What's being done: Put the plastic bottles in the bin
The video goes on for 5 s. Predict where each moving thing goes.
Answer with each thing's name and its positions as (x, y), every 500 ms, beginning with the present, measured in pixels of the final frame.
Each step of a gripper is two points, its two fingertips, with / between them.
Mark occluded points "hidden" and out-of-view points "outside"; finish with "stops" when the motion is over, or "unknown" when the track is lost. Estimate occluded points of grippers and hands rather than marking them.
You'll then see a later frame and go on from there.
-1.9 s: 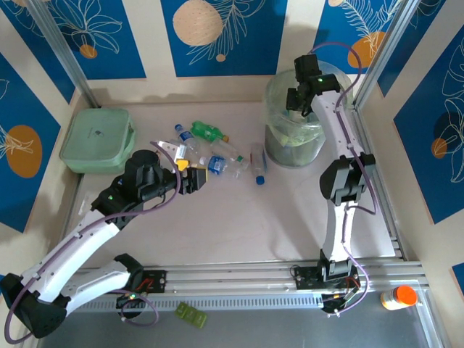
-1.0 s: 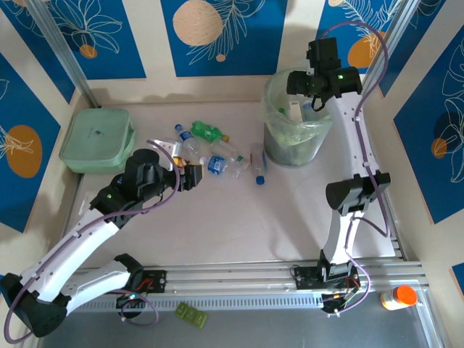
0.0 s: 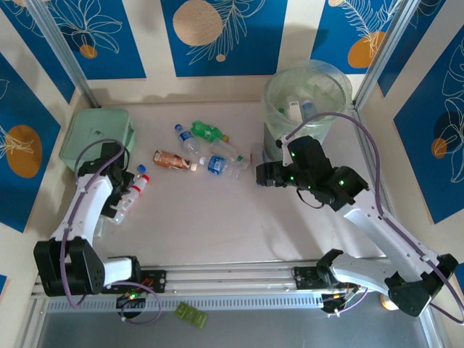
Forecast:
clear bottle with red cap and label: (129, 201) (129, 201) (129, 198) (132, 201) (135, 197) (147, 182) (192, 146) (220, 153) (227, 165) (233, 166) (265, 149)
robot's left gripper: (110, 210)/(122, 185) (118, 220)/(120, 195) (125, 217)/(123, 194) (127, 213)/(125, 197) (126, 209)/(127, 197) (142, 179)/(147, 170) (200, 128)/(200, 124) (225, 145)/(222, 147) (232, 153)/(228, 157) (236, 153)/(231, 160) (184, 133)/(201, 150)
robot's right gripper: (261, 170)/(281, 166) (263, 173)/(283, 169) (263, 174)/(282, 170) (260, 176)/(280, 172) (259, 177)/(279, 172) (253, 177)/(272, 170) (241, 170)/(255, 165) (233, 149)/(243, 145) (225, 138)/(231, 135) (233, 137)/(237, 136) (270, 122)/(276, 122)

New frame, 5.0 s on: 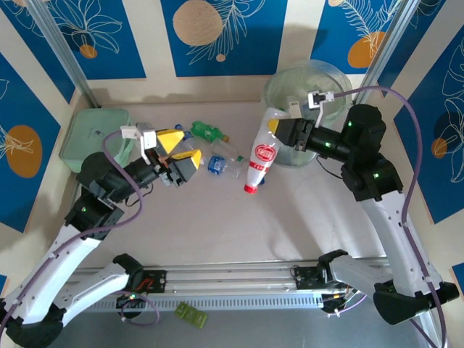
clear bottle with red cap and label: (265, 149) (301, 92) (307, 92) (297, 100) (294, 103) (291, 105) stops
robot's left gripper: (185, 133)/(201, 150) (165, 144)/(189, 152) (170, 149)/(194, 157) (166, 148)/(191, 155) (163, 148)/(189, 154) (161, 148)/(189, 154) (139, 161)/(168, 151) (108, 190)/(123, 167) (118, 198)/(122, 174) (123, 192)/(123, 169) (123, 189)/(124, 176)
robot's right gripper: (270, 122)/(275, 122) (307, 66)/(320, 67) (315, 62)/(327, 65) (299, 86)/(309, 91) (292, 89)/(310, 98) (297, 72)/(320, 78) (266, 138)/(288, 135) (271, 168)/(292, 166) (266, 172)/(286, 169) (258, 178)/(277, 174) (254, 182)/(272, 177)

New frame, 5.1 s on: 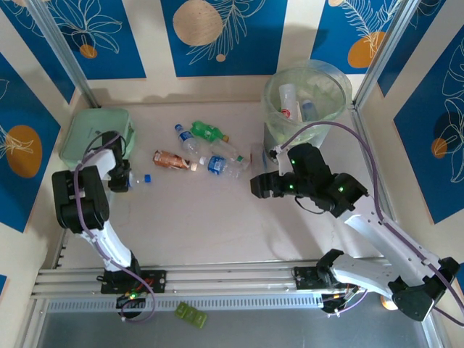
clear bottle with blue cap and label: (124, 178) (122, 172) (155, 154) (214, 135) (229, 149) (230, 151) (236, 152) (259, 142) (291, 118) (312, 90) (316, 86)
robot's left gripper: (122, 188)/(123, 176) (117, 181)/(118, 168) (160, 152)/(164, 141) (218, 126)/(217, 122) (237, 140)/(234, 139) (238, 141)/(235, 141) (240, 143)/(236, 143) (201, 134)/(212, 140) (187, 139)/(209, 147) (188, 144)/(211, 151) (190, 146)/(213, 154)
robot's right gripper: (253, 183)/(271, 178) (251, 182)/(270, 176) (249, 179)/(267, 174) (232, 169)/(247, 164) (228, 150)/(237, 149) (229, 155)/(236, 154) (233, 159)/(237, 158) (258, 151)/(263, 151) (293, 112)/(302, 113) (313, 88)/(324, 89) (313, 95)/(322, 96)

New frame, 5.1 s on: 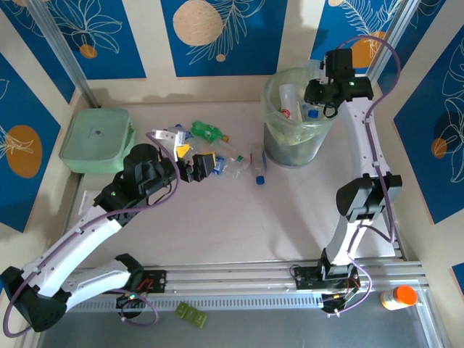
clear bottle with blue cap and label: (315, 87) (311, 97) (307, 105) hidden hidden (307, 111) stops
robot's left gripper: (190, 146)/(213, 154) (190, 146)/(213, 153) (188, 145)/(212, 152) (183, 145)/(208, 151) (185, 147)/(210, 153) (181, 158)/(205, 165) (159, 174)/(182, 159) (150, 175)/(163, 152) (153, 168)/(163, 148) (160, 171)/(167, 158) (161, 170)/(167, 159)
robot's right gripper: (312, 96)/(321, 98) (305, 106)/(316, 108) (295, 107)/(315, 109) (299, 97)/(321, 99) (286, 110)/(309, 108) (272, 162)/(290, 158) (267, 183)/(282, 183) (268, 181)/(283, 182) (269, 183)/(284, 184) stops

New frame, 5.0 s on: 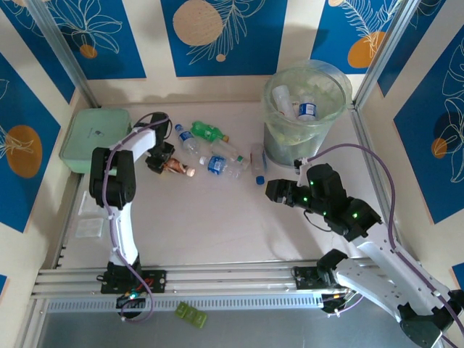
brown coffee bottle with cream cap: (173, 165) (171, 165) (196, 167) (217, 166) (230, 169) (238, 173) (246, 178) (248, 179) (253, 178) (268, 169) (290, 131)
robot's left gripper: (161, 170)/(167, 159) (156, 168)/(163, 156) (190, 153)/(200, 147) (225, 151)/(228, 151) (239, 154)/(238, 155) (253, 160)/(253, 161) (256, 161)/(256, 163) (255, 161)/(255, 164) (240, 155)/(247, 165) (200, 140)/(222, 151) (194, 154)/(218, 165)
robot's right gripper: (268, 185)/(283, 187) (269, 186)/(284, 188) (269, 187)/(285, 188) (267, 180)/(279, 181) (259, 182)/(266, 182) (242, 185)/(248, 182) (238, 181)/(241, 180) (239, 181)/(241, 180) (243, 181)/(246, 179) (259, 174)/(264, 173) (281, 139)/(290, 138)

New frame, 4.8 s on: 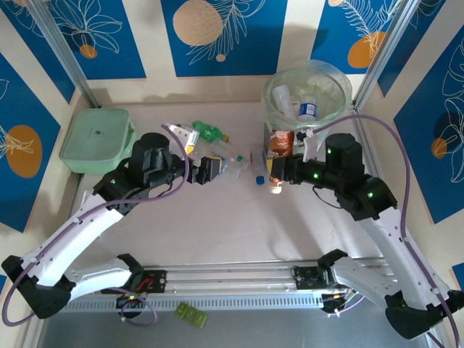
clear bottle with red cap and label: (286, 108) (286, 108) (286, 108) (286, 108) (286, 115) (285, 119) stops
clear bottle with blue cap and label: (307, 111) (307, 111) (307, 111) (307, 111) (305, 113) (301, 114) (298, 115) (299, 117) (299, 117) hidden (299, 117)
brown coffee bottle with cream cap: (279, 159) (303, 100) (309, 78) hidden hidden hidden (310, 106) (310, 106) hidden hidden (310, 107)
robot's left gripper: (193, 147)/(218, 159) (196, 156)/(220, 167) (195, 156)/(219, 167) (195, 155)/(219, 165) (190, 152)/(215, 162) (188, 151)/(214, 161) (187, 151)/(213, 161) (186, 151)/(212, 160) (186, 151)/(212, 160) (183, 156)/(209, 159) (184, 172)/(207, 168)
robot's right gripper: (270, 161)/(277, 160) (296, 103)/(306, 103) (305, 79)/(316, 79) (315, 92)/(324, 90) (314, 101)/(324, 99) (305, 100)/(321, 97) (299, 97)/(317, 94) (307, 96)/(334, 93) (297, 96)/(314, 93) (270, 135)/(288, 129) (265, 181)/(281, 176)

